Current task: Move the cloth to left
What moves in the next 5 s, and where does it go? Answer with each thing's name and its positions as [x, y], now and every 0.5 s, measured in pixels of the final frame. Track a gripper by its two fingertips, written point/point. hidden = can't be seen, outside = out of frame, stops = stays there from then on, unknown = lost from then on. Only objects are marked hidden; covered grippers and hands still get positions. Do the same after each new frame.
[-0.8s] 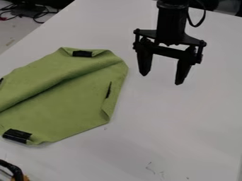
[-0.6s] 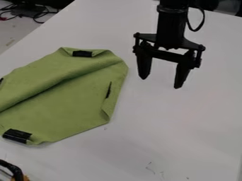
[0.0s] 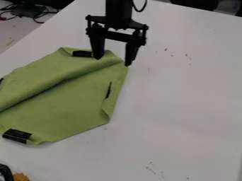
green cloth with black tabs: [60, 94] [60, 94] [60, 94] [62, 95] [81, 97] [108, 95] [126, 97] [132, 104] [137, 111] stops
black robot gripper: [98, 59]/[127, 66] [75, 68]/[102, 73] [75, 92]/[101, 95] [80, 95]/[107, 97] [102, 98]/[129, 101] [128, 96]/[157, 100] [147, 94]/[177, 98] [155, 90]/[186, 96] [163, 87]/[196, 93] [167, 78]/[202, 83] [145, 78]/[183, 82]

